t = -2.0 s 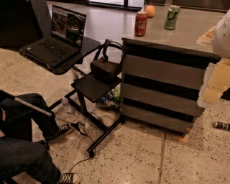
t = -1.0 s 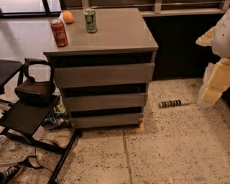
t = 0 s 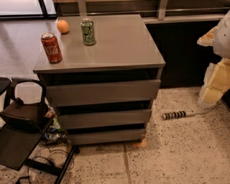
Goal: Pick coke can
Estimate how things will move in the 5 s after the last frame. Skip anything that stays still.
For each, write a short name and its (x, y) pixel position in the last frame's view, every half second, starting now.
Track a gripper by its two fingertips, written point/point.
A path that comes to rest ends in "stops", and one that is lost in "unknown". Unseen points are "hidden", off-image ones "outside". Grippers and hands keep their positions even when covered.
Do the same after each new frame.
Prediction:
red Coca-Cola can: (52, 48) (49, 57) (48, 65) (63, 72) (46, 87) (42, 98) stops
robot gripper: (197, 42)/(202, 106) (196, 42)/(201, 106) (196, 42)/(201, 106) (197, 42)/(202, 106) (197, 42)/(201, 106) (197, 42)/(201, 106) (193, 43)/(196, 106) (184, 48)/(182, 108) (160, 58)/(152, 116) (138, 65)/(126, 122) (128, 64)/(113, 123)

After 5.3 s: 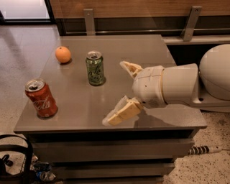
robot gripper: (120, 63)/(104, 123) (114, 67)/(97, 124) (107, 71)/(90, 125) (95, 73)/(77, 128) (82, 75)/(65, 132) (73, 74)/(55, 128) (66, 73)/(46, 126) (59, 73)/(38, 125) (53, 72)/(30, 123) (48, 76)/(29, 117) (42, 80)/(28, 110)

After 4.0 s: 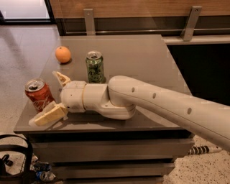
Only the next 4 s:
red Coca-Cola can: (42, 98) (41, 98) (41, 97) (40, 98) (40, 93) (40, 78) (49, 49) (65, 30) (97, 9)
robot gripper: (53, 72)/(30, 123) (48, 76)/(29, 117) (42, 80)/(28, 110) (38, 84)/(27, 106) (38, 79)/(28, 103) (41, 64)/(28, 89) (51, 33)/(34, 60) (68, 15)/(48, 38) (98, 0)/(76, 13)

